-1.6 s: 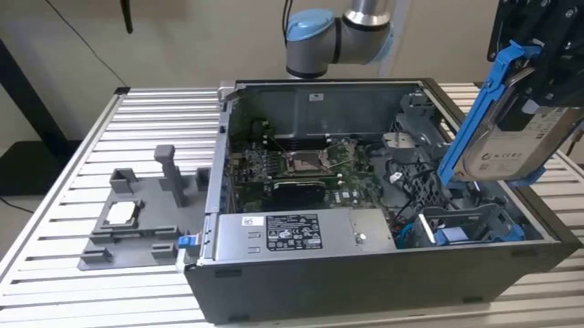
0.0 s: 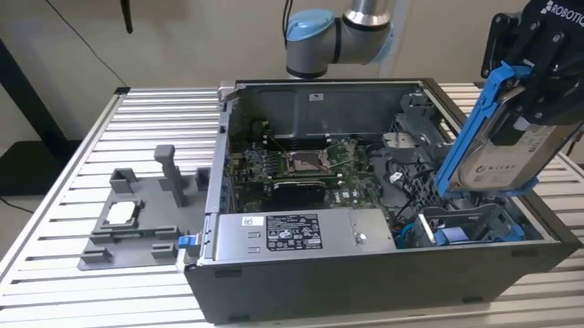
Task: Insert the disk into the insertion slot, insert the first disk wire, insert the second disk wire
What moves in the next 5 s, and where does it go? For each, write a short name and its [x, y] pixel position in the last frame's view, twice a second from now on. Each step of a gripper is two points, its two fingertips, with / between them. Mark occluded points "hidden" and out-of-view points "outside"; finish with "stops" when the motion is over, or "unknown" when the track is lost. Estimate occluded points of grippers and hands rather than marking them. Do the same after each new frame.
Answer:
hard disk in blue caddy: [514, 137] [511, 143] [508, 149] [505, 154] [502, 160] [500, 164] [498, 168] [496, 172] [494, 176] [491, 177] [488, 181]
gripper: [487, 129]/[500, 143] [484, 135]/[497, 149] [482, 141]/[494, 155] [481, 147]/[493, 162] [480, 154]/[491, 168] [478, 160]/[489, 174] [475, 164]/[486, 179] [473, 167]/[484, 181] [473, 168]/[484, 183] [470, 169]/[481, 183] [467, 173]/[478, 187]

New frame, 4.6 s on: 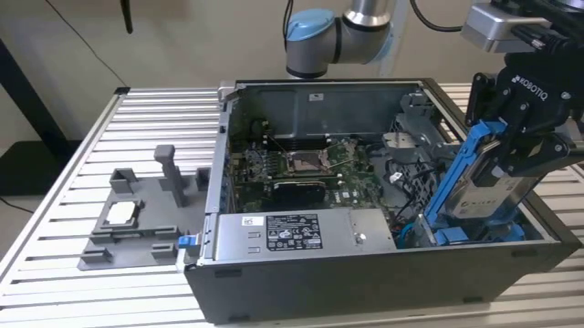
hard disk in blue caddy: [491, 178] [488, 182] [484, 187] [481, 192] [479, 195] [476, 201] [466, 217] [452, 242] stops
gripper: [470, 169]/[480, 184] [467, 174]/[477, 188] [464, 179]/[474, 193] [460, 184]/[470, 198] [459, 186]/[469, 200] [459, 186]/[469, 200] [458, 184]/[470, 201] [460, 180]/[473, 199] [464, 173]/[478, 192] [464, 167]/[478, 186] [472, 164]/[487, 182]

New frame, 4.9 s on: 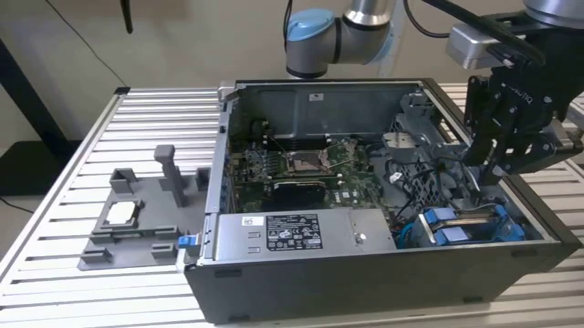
gripper: [471, 164]/[485, 183] [475, 164]/[491, 182] [481, 164]/[498, 182] [483, 164]/[501, 182] [482, 162]/[499, 180] [480, 161]/[497, 178] [480, 161]/[497, 178] [480, 161]/[497, 178] [483, 164]/[493, 175] stops

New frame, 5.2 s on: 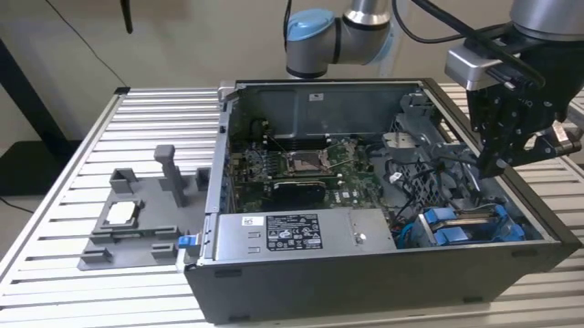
gripper: [484, 168]/[490, 174] [484, 169]/[489, 174] [484, 169]/[489, 174] [486, 171]/[491, 176] [486, 174]/[492, 179] [485, 176]/[490, 182] [483, 178]/[487, 184] [482, 181]/[486, 186] [485, 182]/[489, 188] stops

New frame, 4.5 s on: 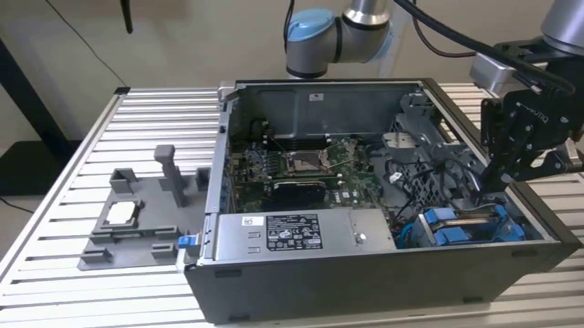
gripper: [487, 184]/[492, 189] [487, 184]/[492, 189] [486, 186]/[490, 192] [485, 191]/[489, 196] [483, 194]/[488, 200] [483, 196]/[487, 201] stops

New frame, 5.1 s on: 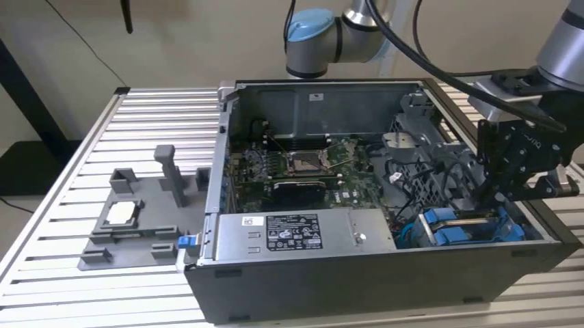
gripper: [482, 200]/[486, 206] [482, 201]/[486, 207] [482, 202]/[486, 207] [481, 202]/[485, 207] [480, 204]/[484, 209] [479, 206]/[482, 211] [478, 206]/[482, 212] [478, 206]/[482, 212] [479, 201]/[486, 211] [486, 192]/[493, 202] [494, 182]/[501, 191]

